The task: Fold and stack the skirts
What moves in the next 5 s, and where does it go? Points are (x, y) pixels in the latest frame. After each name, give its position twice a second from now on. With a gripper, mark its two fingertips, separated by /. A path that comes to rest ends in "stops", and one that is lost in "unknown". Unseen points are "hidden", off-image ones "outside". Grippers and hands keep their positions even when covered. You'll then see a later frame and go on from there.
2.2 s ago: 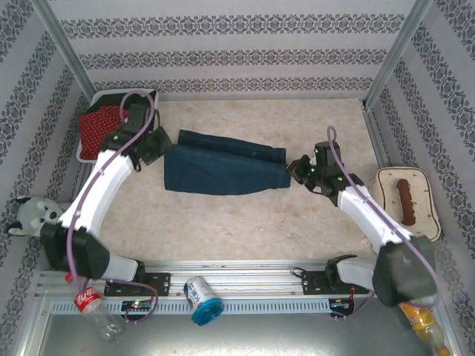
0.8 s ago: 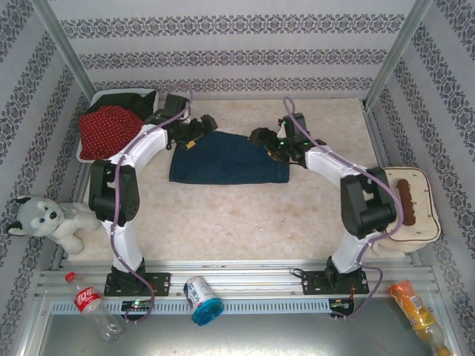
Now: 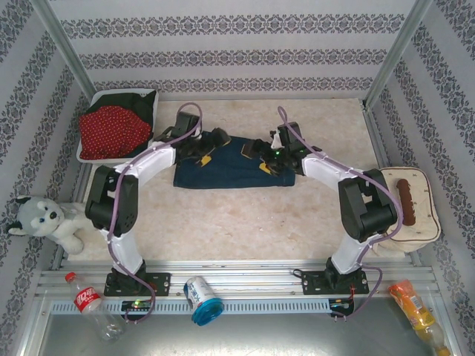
blue denim skirt: (230, 162) (230, 162) (230, 162) (230, 162) (228, 160) (222, 156) (211, 159) (209, 159) (208, 159) (207, 161) (209, 163)
robot's left gripper: (210, 158)/(227, 142) (222, 147)/(236, 131) (183, 138)/(203, 125) (168, 167)/(186, 158) (177, 169)/(184, 165) (182, 169)/(183, 168) (182, 169)/(184, 168) (183, 169)/(184, 169) (183, 169)/(184, 169) (167, 163)/(175, 159) (194, 155)/(200, 151)
robot's right gripper: (245, 153)/(261, 165) (256, 160)/(271, 174) (289, 176)/(300, 193) (284, 174)/(292, 189) (287, 167)/(289, 173) (270, 145)/(270, 145) (202, 162)/(202, 162) (192, 167)/(192, 167) (187, 169)/(187, 169) (184, 169)/(194, 166) (223, 140)/(223, 140)

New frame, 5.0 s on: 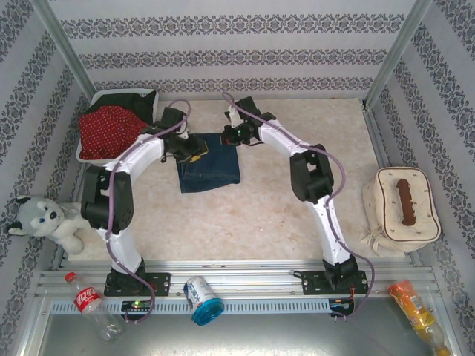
blue denim skirt: (209, 163) (213, 167) (220, 175) (220, 175) (220, 173) (219, 169) (220, 166) (234, 160) (310, 139) (327, 133) (328, 134)
robot's left gripper: (198, 156)/(204, 152) (201, 153)/(209, 150) (194, 156)/(213, 147) (199, 180)/(215, 164) (207, 166)/(222, 150) (198, 177)/(213, 160) (199, 175)/(214, 158) (189, 170)/(206, 155) (159, 162)/(180, 147) (125, 151)/(147, 135) (131, 136)/(140, 131)
robot's right gripper: (223, 142)/(223, 142) (227, 184)/(229, 185) (238, 157)/(248, 159) (235, 163)/(238, 163) (228, 150)/(228, 150) (232, 156)/(250, 157) (234, 165)/(246, 166) (257, 159)/(257, 159) (333, 137)/(333, 137) (348, 130)/(357, 130) (331, 115)/(359, 119)

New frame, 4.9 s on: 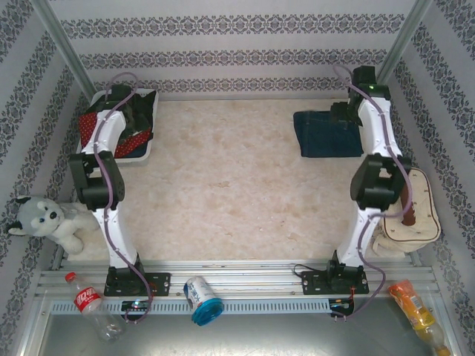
red polka-dot skirt: (114, 134) (129, 131) (212, 161) (237, 170) (236, 167) (233, 164) (232, 162) (232, 162) (232, 162) (232, 163) (237, 163)
robot's left gripper: (125, 138)/(142, 129) (133, 113)/(134, 113) (239, 138)/(240, 138) (221, 157)/(246, 157) (194, 177)/(215, 167) (203, 180)/(224, 168) (158, 186)/(179, 173) (147, 195)/(166, 178) (146, 198)/(165, 180) (147, 197)/(166, 180) (151, 192)/(171, 177)
robot's right gripper: (338, 120)/(365, 122) (317, 128)/(342, 136) (317, 133)/(339, 144) (291, 149)/(310, 161) (250, 175)/(268, 187) (241, 143)/(260, 150) (215, 193)/(230, 185) (205, 197)/(212, 189) (205, 201)/(210, 194) (207, 197)/(207, 197) (237, 166)/(237, 166)

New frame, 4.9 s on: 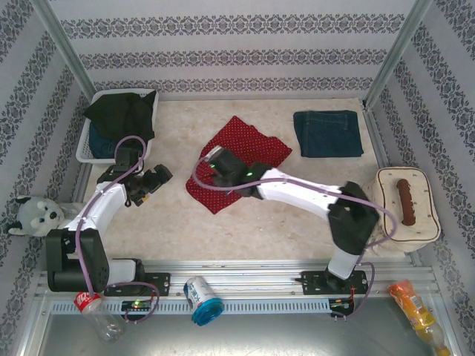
red polka-dot skirt: (236, 163) (241, 163) (243, 160) (239, 155) (235, 149) (219, 161) (231, 165) (238, 162) (241, 160) (236, 162) (235, 163)
robot's left gripper: (149, 194)/(168, 178) (175, 182)/(199, 176) (208, 209)/(225, 213) (219, 198)/(220, 198) (185, 109)/(185, 109) (150, 129)/(151, 129) (169, 134)/(170, 134) (185, 114)/(204, 115) (202, 147)/(224, 141) (194, 169)/(215, 162) (211, 135)/(233, 133)
robot's right gripper: (226, 173)/(226, 173) (276, 173)/(276, 173) (272, 172)/(272, 172) (272, 139)/(272, 139) (289, 95)/(289, 95) (304, 120)/(304, 120) (296, 121)/(296, 121) (261, 102)/(273, 105) (257, 143)/(278, 148) (253, 183)/(272, 193) (252, 150)/(271, 161)

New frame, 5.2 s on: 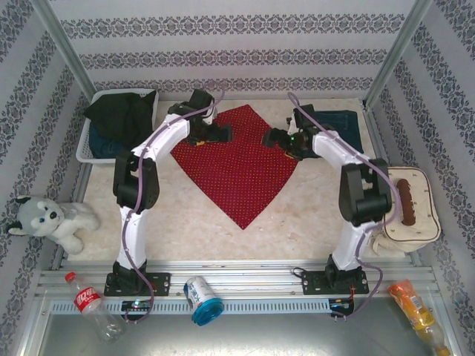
red polka-dot skirt: (236, 162) (228, 167) (220, 168) (220, 168) (219, 173) stops
robot's left gripper: (204, 142)/(227, 140) (201, 147)/(222, 141) (203, 152)/(225, 145) (187, 198)/(208, 185) (177, 215)/(196, 199) (178, 197)/(197, 180) (174, 209)/(191, 190) (158, 210)/(172, 193) (155, 226)/(163, 215) (161, 211)/(162, 211) (162, 201)/(162, 201)
robot's right gripper: (265, 144)/(284, 154) (241, 176)/(260, 186) (249, 164)/(266, 179) (246, 151)/(264, 164) (254, 156)/(273, 167) (236, 191)/(257, 199) (242, 212)/(264, 220) (262, 209)/(282, 223) (262, 207)/(281, 223) (258, 210)/(274, 225) (257, 214)/(267, 225)

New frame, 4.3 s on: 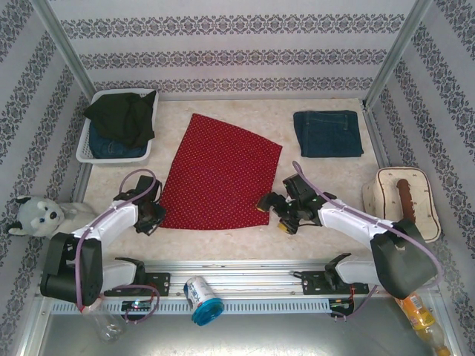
red polka-dot skirt: (220, 176) (220, 175) (221, 175) (221, 175) (221, 175) (222, 171) (224, 153) (225, 148) stops
robot's left gripper: (157, 224)/(158, 222) (162, 201)/(162, 201) (162, 202)/(162, 202) (162, 202)/(162, 202) (161, 202)/(162, 202) (161, 200)/(161, 200) (174, 124)/(174, 124) (182, 114)/(182, 114) (187, 112)/(187, 112) (180, 109)/(198, 96) (193, 131)/(208, 117)
robot's right gripper: (260, 209)/(278, 225) (257, 212)/(268, 224) (257, 216)/(267, 228) (258, 218)/(266, 227) (258, 213)/(264, 220) (263, 217)/(263, 217) (275, 167)/(275, 167) (277, 148)/(277, 148) (276, 149)/(278, 151) (274, 129)/(288, 144) (252, 133)/(267, 147)

